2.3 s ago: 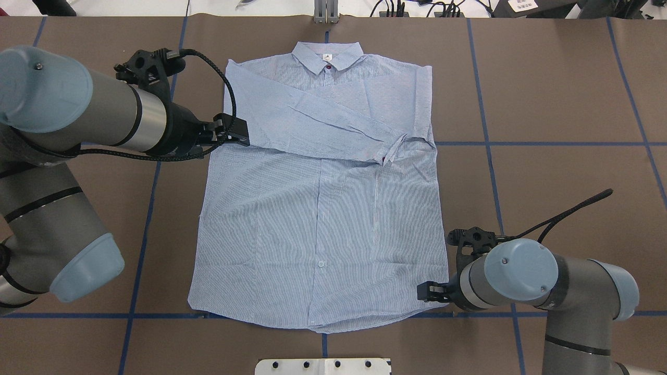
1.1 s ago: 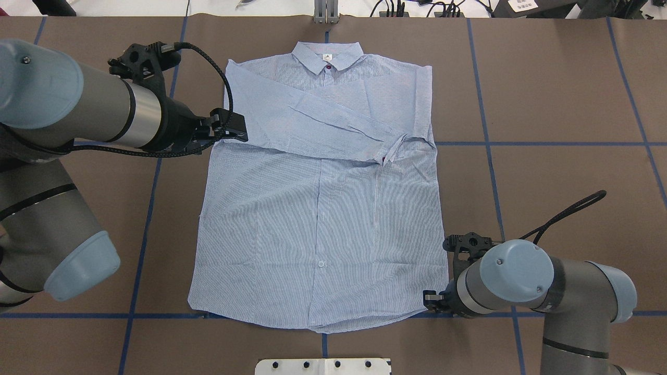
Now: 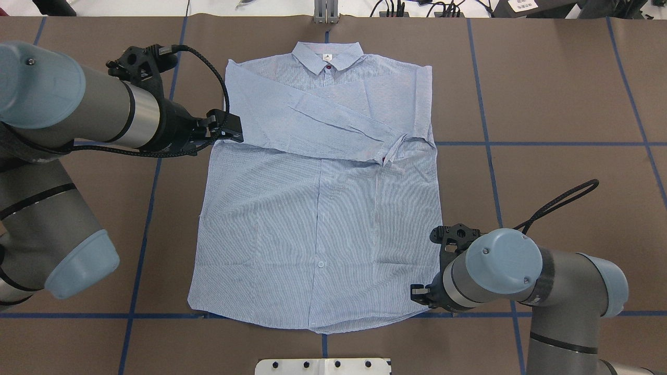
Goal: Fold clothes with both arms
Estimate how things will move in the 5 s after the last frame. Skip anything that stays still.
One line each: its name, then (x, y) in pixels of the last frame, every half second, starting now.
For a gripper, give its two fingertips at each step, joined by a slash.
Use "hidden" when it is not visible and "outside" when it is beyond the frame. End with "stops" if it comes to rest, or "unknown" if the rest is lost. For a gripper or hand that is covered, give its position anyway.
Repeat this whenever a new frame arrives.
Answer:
light blue striped shirt: (323, 193) (323, 193) (323, 192) (322, 192) (322, 192) (322, 191) (321, 190) (319, 189) (318, 197) (320, 214) (322, 235)
robot's left gripper: (196, 151)/(239, 139) (181, 198)/(222, 185) (190, 268)/(230, 252) (176, 287)/(212, 273) (176, 299)/(208, 286) (182, 305)/(207, 295) (186, 305)/(203, 298) (192, 303)/(193, 303) (194, 307)/(195, 306) (198, 322)/(198, 321) (196, 361)/(197, 361)
robot's right gripper: (431, 303)/(431, 303) (431, 295)/(431, 295) (431, 283)/(431, 283) (431, 279)/(431, 279) (431, 276)/(431, 276) (434, 275)/(434, 275) (437, 271)/(437, 271) (438, 268)/(438, 268) (445, 266)/(445, 266) (462, 284)/(462, 284) (480, 330)/(480, 330)

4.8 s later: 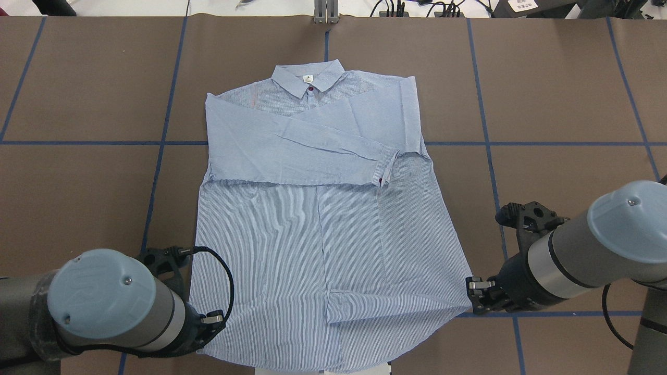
light blue striped shirt: (322, 228) (323, 247) (319, 242) (317, 207) (316, 190) (315, 179) (315, 175) (316, 172) (316, 170) stops
robot's left gripper: (198, 340)/(199, 340) outside (197, 346)/(197, 346) (205, 254)/(205, 254) (196, 193)/(197, 193) (186, 163)/(187, 162) (186, 152)/(186, 152) (200, 134)/(200, 134) (195, 125)/(196, 125) (193, 122)/(195, 122) (174, 114)/(207, 111)
robot's right gripper: (475, 307)/(475, 307) (486, 363)/(486, 363) (455, 302)/(455, 302) (430, 213)/(430, 213) (430, 149)/(430, 149) (430, 117)/(430, 117) (425, 104)/(425, 104) (424, 103)/(424, 103) (423, 102)/(423, 102) (422, 100)/(422, 100) (412, 97)/(439, 104)

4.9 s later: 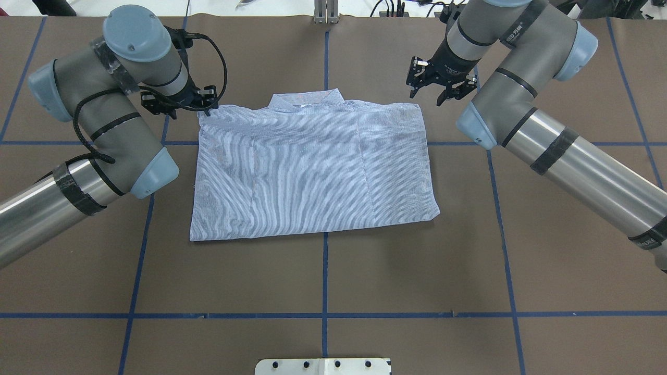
light blue striped shirt: (313, 168) (313, 168) (313, 168) (313, 168) (313, 168) (313, 168) (328, 177) (374, 212) (409, 250) stops
robot's left gripper: (177, 115)/(206, 113) (164, 103)/(206, 99) (162, 101)/(206, 96) (160, 101)/(205, 97) (160, 101)/(204, 97) (158, 102)/(203, 98) (156, 102)/(201, 97) (154, 101)/(201, 96) (163, 111)/(211, 107) (208, 177)/(253, 169) (254, 252)/(294, 235)
robot's right gripper: (413, 97)/(436, 103) (408, 123)/(443, 131) (421, 170)/(457, 176) (417, 198)/(452, 201) (419, 205)/(440, 207) (428, 207)/(428, 207) (450, 225)/(450, 225) (495, 285)/(496, 285) (536, 339)/(537, 339) (487, 278)/(517, 280) (464, 208)/(504, 212)

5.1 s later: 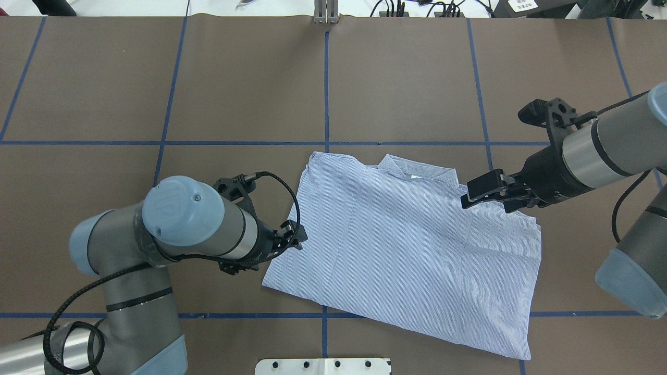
light blue striped shirt: (409, 250) (409, 250) (409, 250) (409, 250) (409, 250) (409, 250) (408, 249) (392, 242) (361, 221) (343, 194) (332, 178)
robot's left gripper: (258, 263)/(297, 245) (260, 284)/(296, 266) (258, 281)/(290, 265) (258, 281)/(286, 267) (259, 281)/(284, 269) (267, 280)/(278, 274) (271, 274)/(271, 274) (251, 219)/(251, 219) (242, 136)/(242, 136) (259, 83)/(259, 83) (270, 59)/(270, 59)
robot's right gripper: (463, 204)/(503, 208) (458, 196)/(498, 200) (456, 195)/(496, 199) (457, 195)/(496, 199) (457, 194)/(497, 198) (460, 191)/(499, 195) (464, 185)/(503, 191) (468, 178)/(508, 184) (473, 170)/(512, 177) (476, 164)/(516, 172) (477, 163)/(517, 170)

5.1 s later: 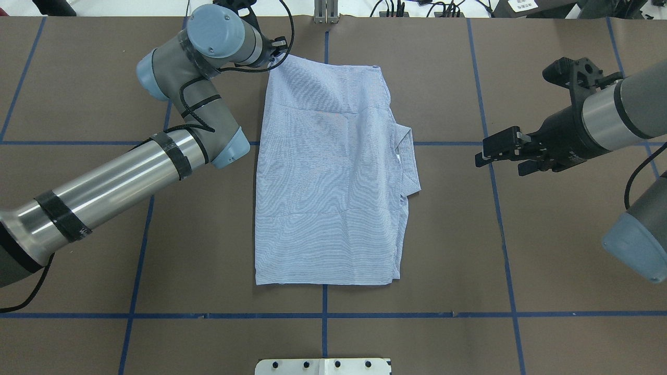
robot's left gripper: (270, 58)/(271, 58) (266, 58)/(275, 55) (241, 69)/(274, 58) (226, 81)/(261, 69) (217, 104)/(254, 91) (218, 169)/(251, 151) (228, 237)/(259, 216) (250, 279)/(282, 258) (251, 283)/(282, 263) (251, 283)/(278, 266) (252, 283)/(273, 270)
robot's right gripper: (477, 162)/(517, 170) (469, 150)/(508, 157) (453, 137)/(493, 144) (428, 134)/(466, 141) (406, 162)/(444, 168) (391, 180)/(430, 189) (390, 184)/(430, 193) stops

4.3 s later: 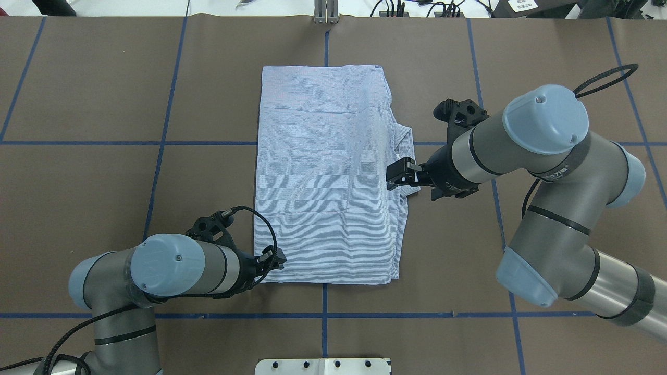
robot's left gripper: (250, 283)/(280, 265) (252, 283)/(274, 270) (257, 280)/(269, 273) (266, 276)/(266, 276) stops
robot's right gripper: (390, 186)/(430, 195) (390, 186)/(430, 195) (391, 186)/(430, 195) (391, 189)/(431, 198) (374, 224)/(412, 240) (371, 258)/(410, 274) (365, 264)/(403, 279) (365, 264)/(403, 279) (364, 264)/(402, 278) (365, 266)/(403, 280) (368, 270)/(395, 280)

